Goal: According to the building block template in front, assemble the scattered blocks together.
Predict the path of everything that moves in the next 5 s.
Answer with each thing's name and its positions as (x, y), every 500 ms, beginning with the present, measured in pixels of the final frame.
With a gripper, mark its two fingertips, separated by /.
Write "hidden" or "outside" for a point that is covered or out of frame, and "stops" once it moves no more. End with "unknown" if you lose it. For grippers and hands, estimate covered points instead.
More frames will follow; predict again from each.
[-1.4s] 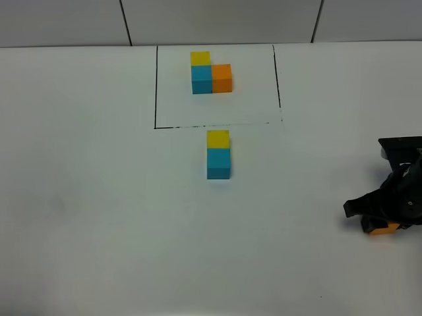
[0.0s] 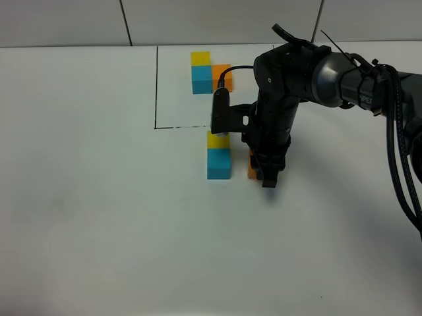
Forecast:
orange block: (259, 163) (250, 161) (246, 162) (245, 163) (244, 163) (241, 163) (241, 163) (241, 163) (241, 163) hidden (241, 163)
black robot gripper: (268, 184)/(265, 154) (257, 182)/(256, 152) (253, 184)/(252, 154) (253, 185)/(251, 155) (251, 186)/(249, 155) (249, 186)/(247, 155) (249, 186)/(247, 155) (250, 187)/(246, 155) (249, 187)/(246, 158) (240, 178)/(253, 171) (261, 151)/(273, 145)

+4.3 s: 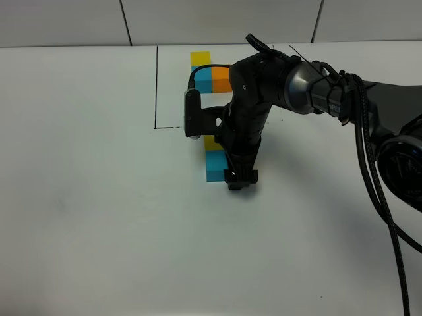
black robot gripper: (235, 187)/(248, 179) (250, 162)/(263, 155) (312, 122)/(313, 116) (369, 90)/(357, 83) outside outside outside outside outside outside outside

